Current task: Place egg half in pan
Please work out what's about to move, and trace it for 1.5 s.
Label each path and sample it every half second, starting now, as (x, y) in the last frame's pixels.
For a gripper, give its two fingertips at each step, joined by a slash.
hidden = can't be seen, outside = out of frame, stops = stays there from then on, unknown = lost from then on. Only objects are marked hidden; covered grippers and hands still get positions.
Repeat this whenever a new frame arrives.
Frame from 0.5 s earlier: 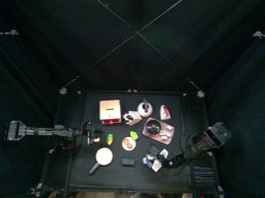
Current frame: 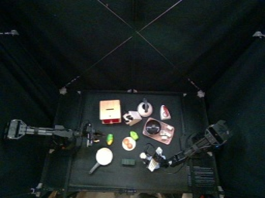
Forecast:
white egg half: (143, 155) (122, 155) (115, 156) (108, 157)
right gripper: (142, 159)/(145, 153) (122, 159)/(124, 152) (116, 159)/(118, 151) (110, 159)/(112, 150)

